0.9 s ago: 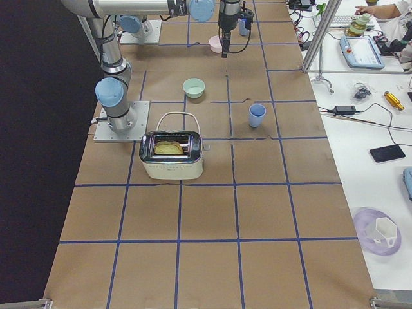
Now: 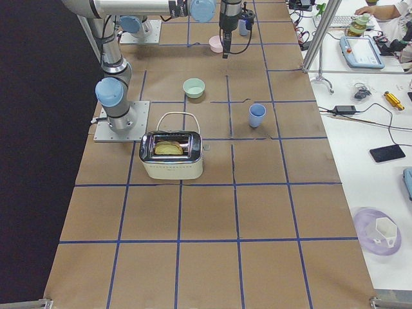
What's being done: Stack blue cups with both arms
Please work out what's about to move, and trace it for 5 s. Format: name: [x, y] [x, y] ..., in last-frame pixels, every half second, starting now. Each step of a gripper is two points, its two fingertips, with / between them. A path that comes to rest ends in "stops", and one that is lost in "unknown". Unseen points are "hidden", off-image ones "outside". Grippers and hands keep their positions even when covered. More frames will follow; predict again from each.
blue cup: [257, 115] [257, 115] [257, 115] [257, 115] [256, 116] [256, 116] [254, 107] [252, 95] [247, 84] [240, 73] [239, 73]
blue cup: [244, 26] hidden hidden hidden hidden [244, 26] hidden hidden hidden [251, 57] [249, 62]
robot's left gripper: outside outside outside/[233, 2] [249, 6]/[249, 15] [248, 15]/[249, 23] [245, 20]/[245, 28] [245, 24]/[245, 28] [246, 25]/[246, 26] [254, 35]/[254, 35] [254, 52]/[254, 52] [249, 61]/[250, 62]
robot's right gripper: [225, 45]/[225, 58] [242, 59]/[242, 73] [261, 76]/[263, 91] [264, 94]/[267, 110] [257, 109]/[260, 124] [253, 116]/[255, 128] [255, 121]/[255, 123] [257, 108]/[257, 109] [245, 81]/[245, 82] [242, 76]/[242, 76] [242, 76]/[242, 77]

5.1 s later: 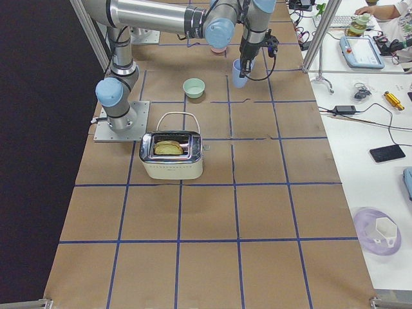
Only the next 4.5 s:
blue cup: [239, 73] [243, 74] [247, 71] [251, 57] [253, 42] [254, 41] [252, 49] [251, 55] stops
robot's left gripper: [249, 61]/[249, 62] [248, 52]/[250, 60] [243, 27]/[246, 36] outside/[233, 5] outside outside outside outside stops
robot's right gripper: [242, 76]/[242, 77] [244, 78]/[244, 79] [249, 71]/[249, 72] [252, 55]/[252, 56] [251, 41]/[251, 41] [253, 44]/[253, 44] [252, 50]/[251, 50] [251, 51]/[251, 52] [255, 39]/[252, 48] [246, 39]/[245, 52]

